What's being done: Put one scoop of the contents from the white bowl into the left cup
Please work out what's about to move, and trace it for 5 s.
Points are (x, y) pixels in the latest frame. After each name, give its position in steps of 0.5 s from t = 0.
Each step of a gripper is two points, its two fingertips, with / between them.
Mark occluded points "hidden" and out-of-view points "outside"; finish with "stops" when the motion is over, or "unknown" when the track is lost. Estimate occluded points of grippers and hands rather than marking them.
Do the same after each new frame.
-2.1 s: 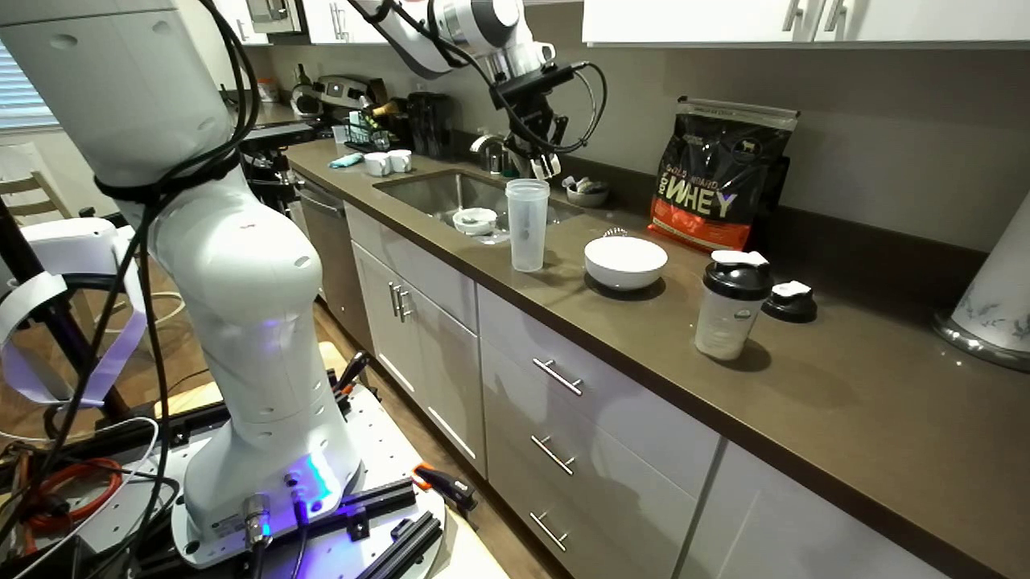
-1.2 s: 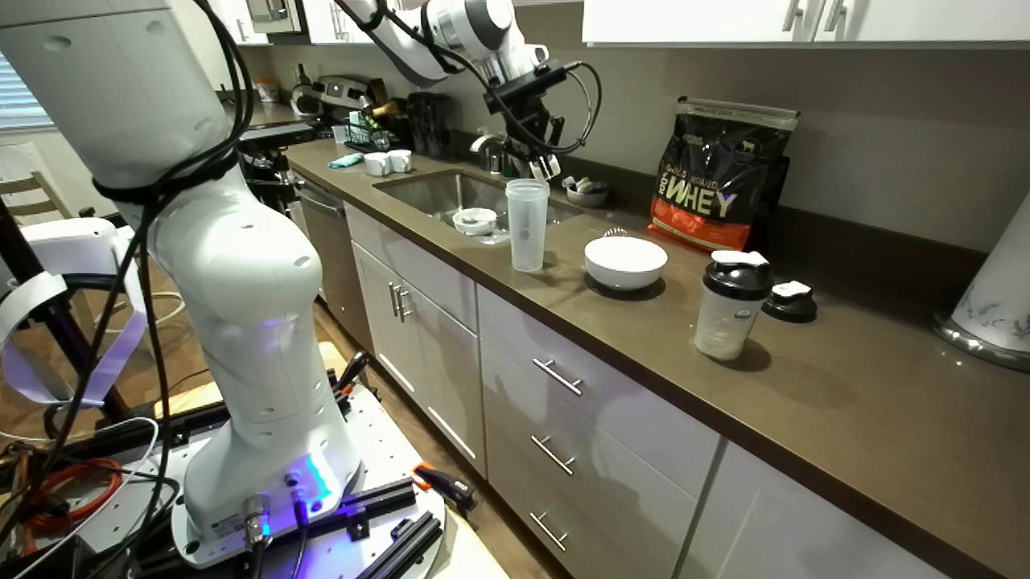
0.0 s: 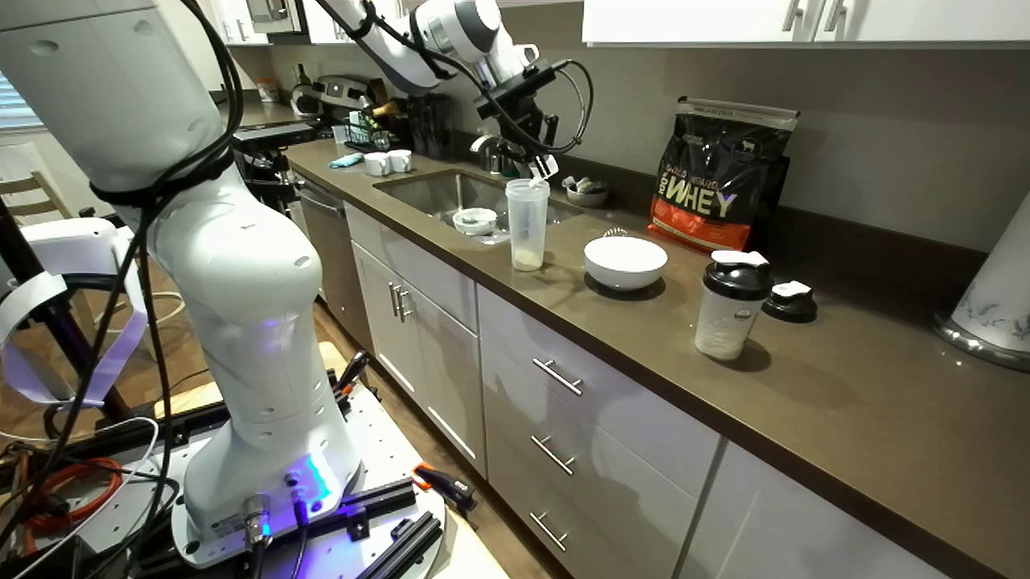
small scoop with white handle: (538, 172) (538, 171) (538, 171) (548, 176) (569, 196) (593, 222) (611, 240) (621, 249) stops
gripper: (548, 174)/(546, 175) (548, 173)/(546, 174) (550, 171)/(547, 172) (558, 175)/(556, 176) (578, 191)/(575, 192) (590, 219)/(587, 220) (614, 237)/(611, 237) (623, 249)/(621, 249) (618, 253)/(616, 253) (624, 243)/(600, 244) (630, 200)/(586, 203)

